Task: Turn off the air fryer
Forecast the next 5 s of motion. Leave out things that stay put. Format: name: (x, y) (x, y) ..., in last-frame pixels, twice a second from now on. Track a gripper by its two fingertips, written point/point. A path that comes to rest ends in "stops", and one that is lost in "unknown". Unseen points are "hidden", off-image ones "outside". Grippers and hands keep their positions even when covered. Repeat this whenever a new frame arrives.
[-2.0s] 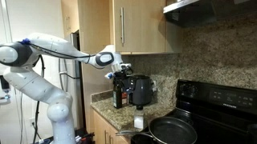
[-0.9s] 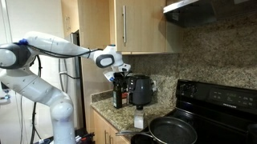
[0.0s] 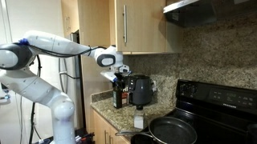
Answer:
gripper: (122, 92)/(114, 87) (116, 79)/(107, 75) (117, 77)/(108, 74) (122, 74)/(114, 71) (121, 71)/(114, 69) (121, 71)/(113, 69) (118, 74)/(111, 71) (122, 82)/(116, 79) (124, 80)/(119, 77) (127, 78)/(122, 75) (126, 80)/(121, 76)

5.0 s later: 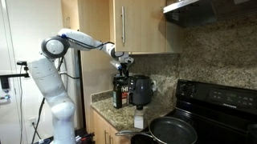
gripper: (126, 80)/(121, 76) (121, 81)/(117, 77) (120, 81)/(117, 77) (120, 81)/(117, 77) (128, 87)/(125, 83) (130, 89)/(127, 85) (131, 92)/(127, 89) (135, 89)/(131, 86) stops

